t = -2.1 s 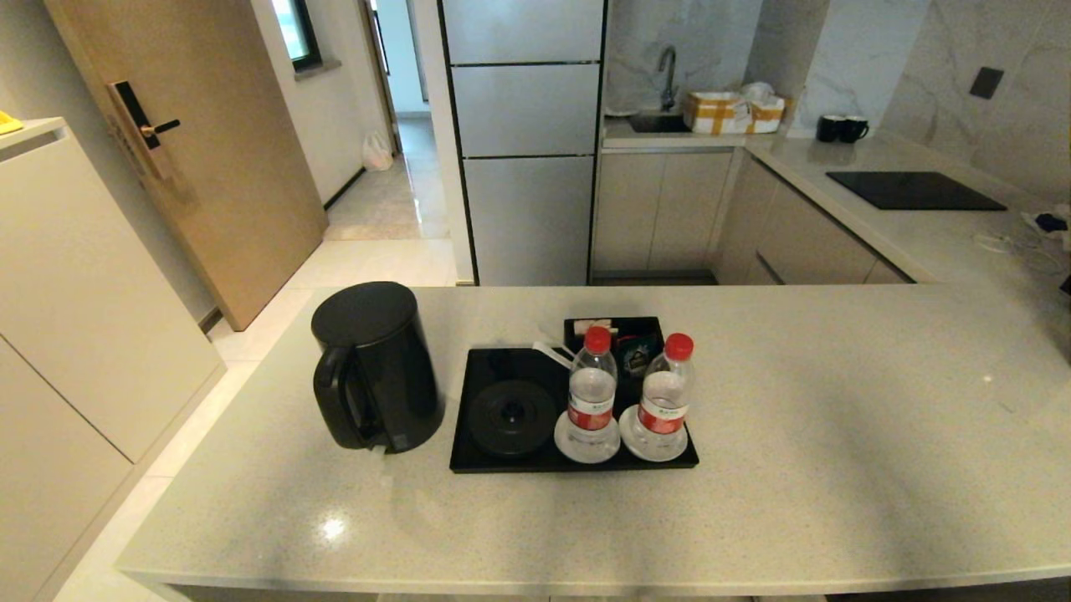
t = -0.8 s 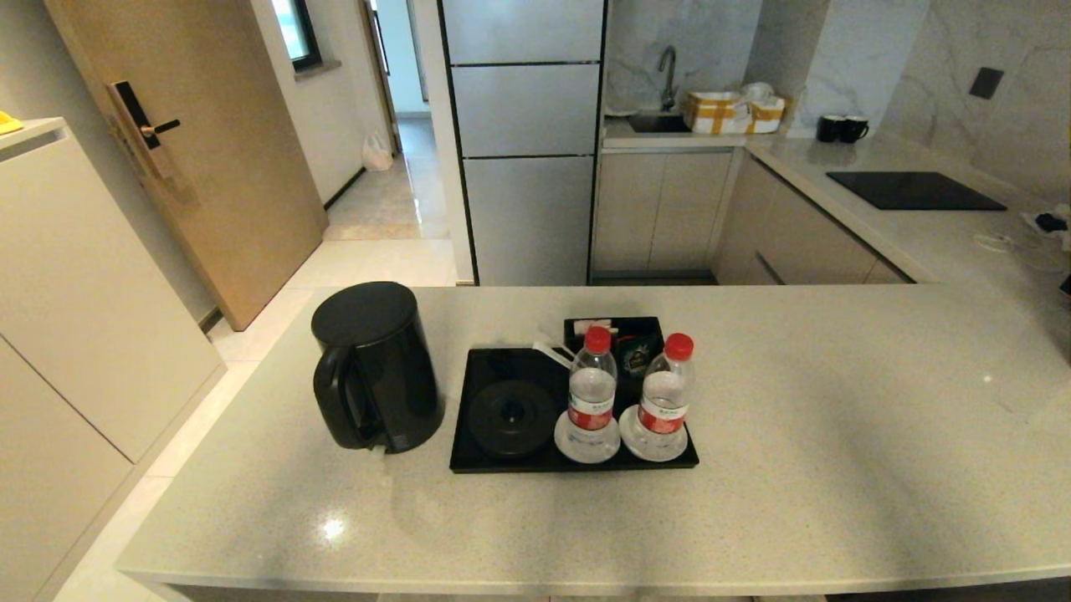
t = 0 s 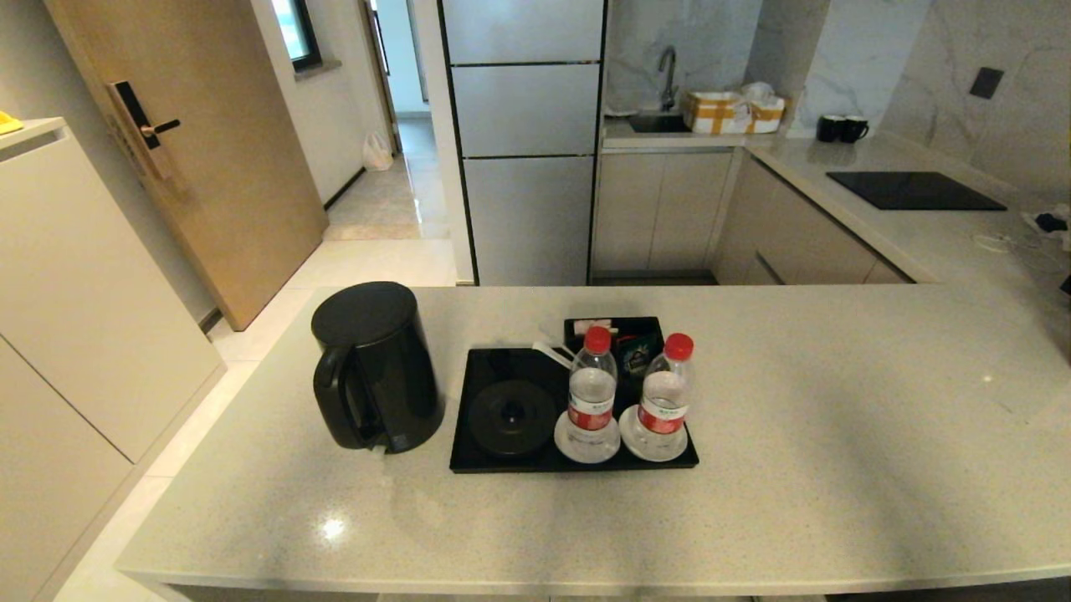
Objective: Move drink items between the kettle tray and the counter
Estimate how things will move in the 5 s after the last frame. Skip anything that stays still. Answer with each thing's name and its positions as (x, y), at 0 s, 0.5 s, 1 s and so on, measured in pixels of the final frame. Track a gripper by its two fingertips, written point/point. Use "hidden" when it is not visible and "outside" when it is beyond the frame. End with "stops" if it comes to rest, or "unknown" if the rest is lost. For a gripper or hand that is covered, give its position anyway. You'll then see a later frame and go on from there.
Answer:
clear water bottle with red cap: (664, 400) (664, 400) (664, 400) (664, 400) (664, 400) (667, 409) (674, 428) stops
robot's right gripper: outside outside outside outside outside outside outside outside outside (976, 464)/(978, 463) (794, 464)/(833, 457)

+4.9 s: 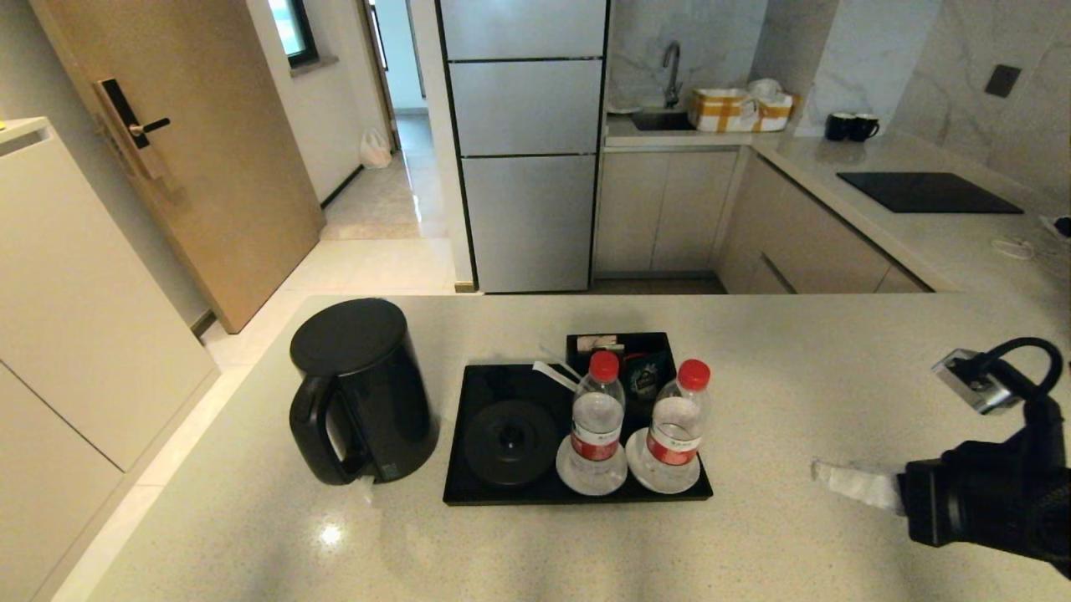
clear water bottle with red cap: (674, 428) (674, 428) (674, 428) (674, 428) (674, 428) (673, 424) (676, 418) (695, 412) (797, 370) (889, 333) (853, 367)
robot's right gripper: (810, 468)/(846, 462) (718, 443)/(778, 423) (666, 447)/(733, 416) (648, 423)/(719, 391) (632, 417)/(699, 393) (628, 409)/(694, 389) (641, 405)/(680, 395) (655, 398)/(688, 390) (757, 313)/(797, 311) (841, 312)/(883, 314) (817, 349)/(854, 352)

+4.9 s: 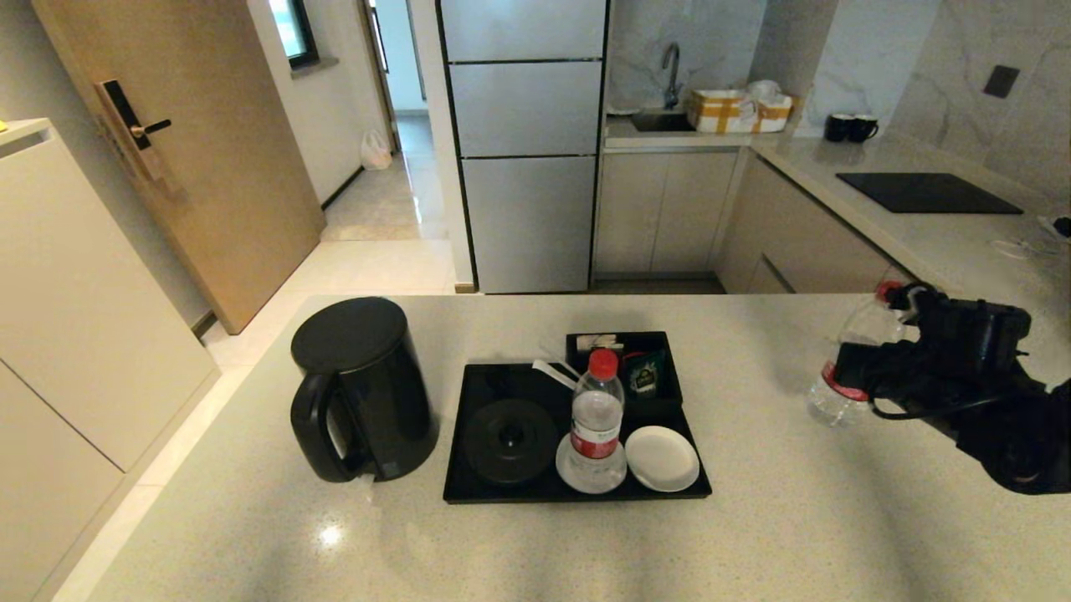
clear water bottle with red cap: (855, 358) (849, 390) (850, 398) stops
robot's right gripper: (821, 337)/(859, 340) (815, 377)/(851, 381) (815, 396)/(851, 400) (813, 413)/(848, 417) (810, 415)/(853, 420) (801, 428)/(863, 433) (809, 436)/(880, 440) (838, 441)/(919, 440) (860, 386)/(915, 380) (826, 392)/(828, 392) (741, 382)/(743, 382)

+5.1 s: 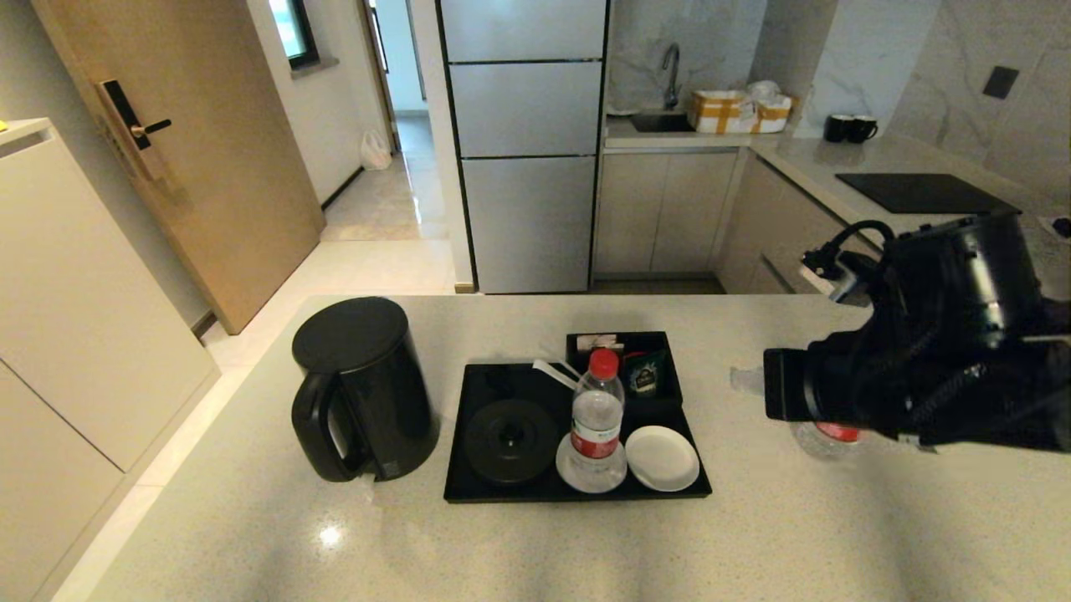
clear water bottle with red cap: (847, 405) (847, 405) (847, 405) (865, 423) stops
robot's right gripper: (734, 374)/(736, 374) (716, 356)/(717, 356) (704, 341)/(706, 341) (703, 344)/(705, 344) (706, 366)/(708, 366) (689, 379)/(707, 381) (685, 374)/(731, 378) (697, 374)/(745, 377) (693, 386)/(733, 384) (671, 427)/(711, 415) (615, 385)/(670, 374)

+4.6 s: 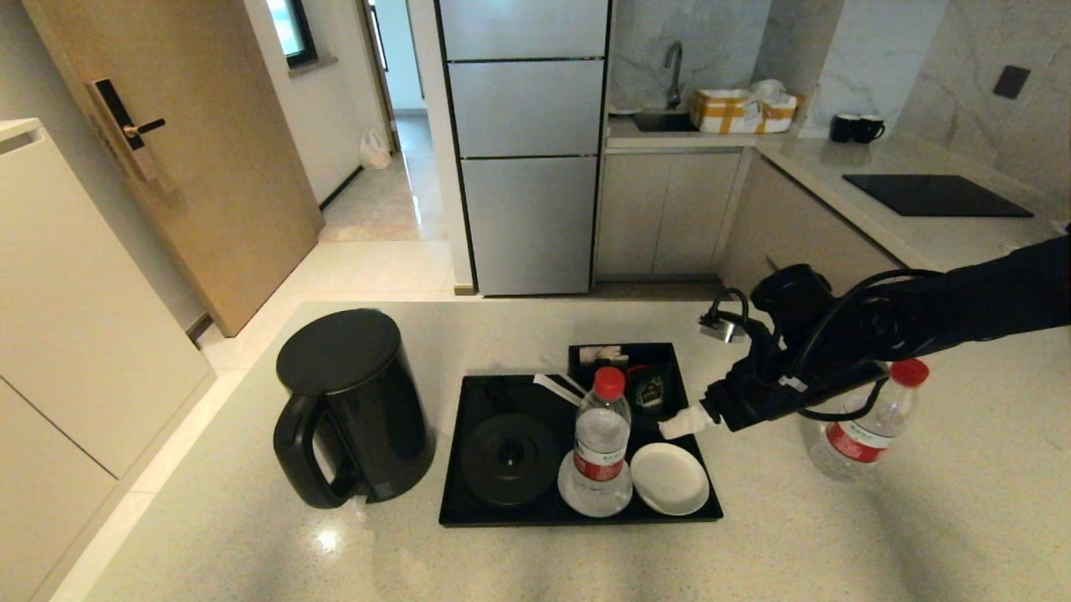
robot's right gripper: (664, 427)/(705, 414) (607, 373)/(663, 364) (608, 364)/(666, 359) (624, 370)/(683, 368) (619, 350)/(682, 355) (608, 348)/(675, 356) (611, 350)/(678, 371) (627, 362)/(694, 392) (627, 347)/(695, 377) (622, 355)/(691, 385) (619, 356)/(686, 386)

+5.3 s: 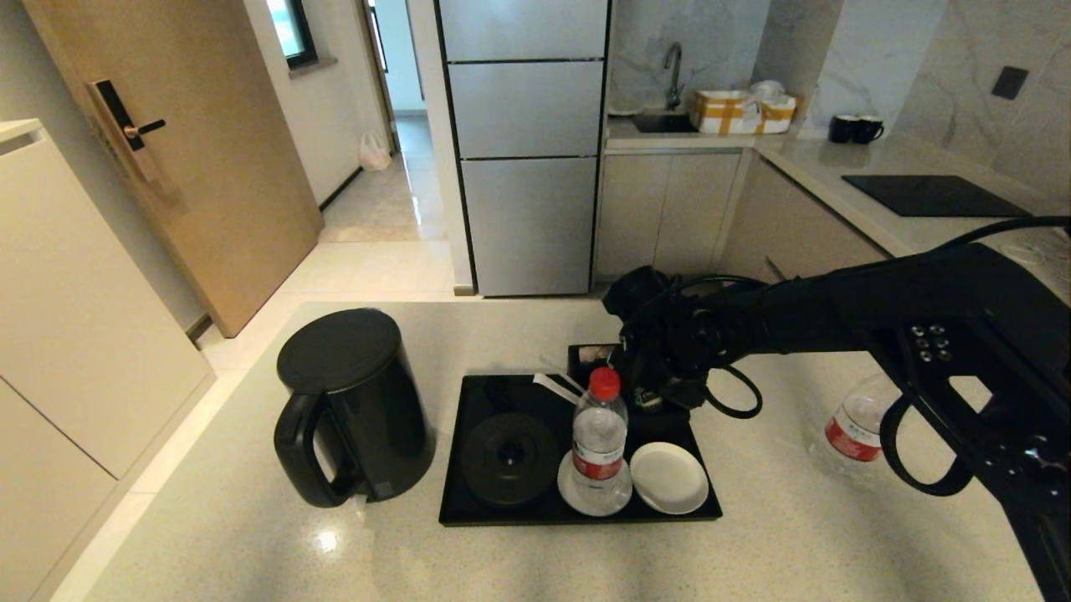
robot's right gripper: (616, 359)/(683, 388) (614, 366)/(680, 394) (617, 365)/(682, 394) (616, 355)/(681, 386) (614, 351)/(677, 384) (624, 345)/(686, 380) (637, 354)/(701, 390) (633, 350)/(698, 386) (638, 365)/(706, 401) (636, 366)/(703, 401) (640, 370)/(694, 398)

